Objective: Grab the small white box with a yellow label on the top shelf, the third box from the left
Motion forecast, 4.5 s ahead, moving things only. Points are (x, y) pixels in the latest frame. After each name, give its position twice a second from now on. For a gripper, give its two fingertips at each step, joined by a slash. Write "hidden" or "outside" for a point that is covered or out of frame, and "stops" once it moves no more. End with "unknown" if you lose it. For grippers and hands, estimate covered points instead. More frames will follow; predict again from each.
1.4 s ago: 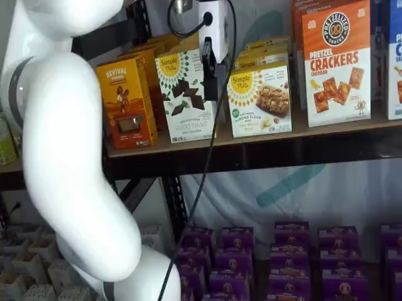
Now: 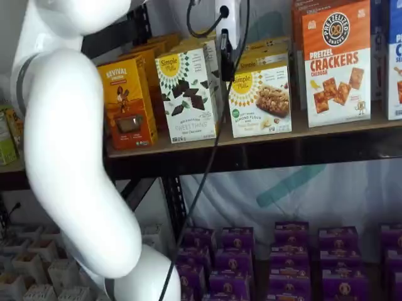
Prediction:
white and yellow almond flour bars box: (259, 100) (259, 100) (259, 100) (259, 100) (259, 100) (259, 100) (258, 100) (256, 99) (254, 99) (244, 102)
gripper: (230, 79)/(236, 56) (242, 80)/(247, 59) (244, 87)/(248, 69) (244, 90)/(248, 75) (242, 92)/(247, 80) (244, 92)/(247, 82) (243, 91)/(246, 83) (242, 90)/(244, 84) (240, 87)/(242, 82) (228, 86)/(230, 81)

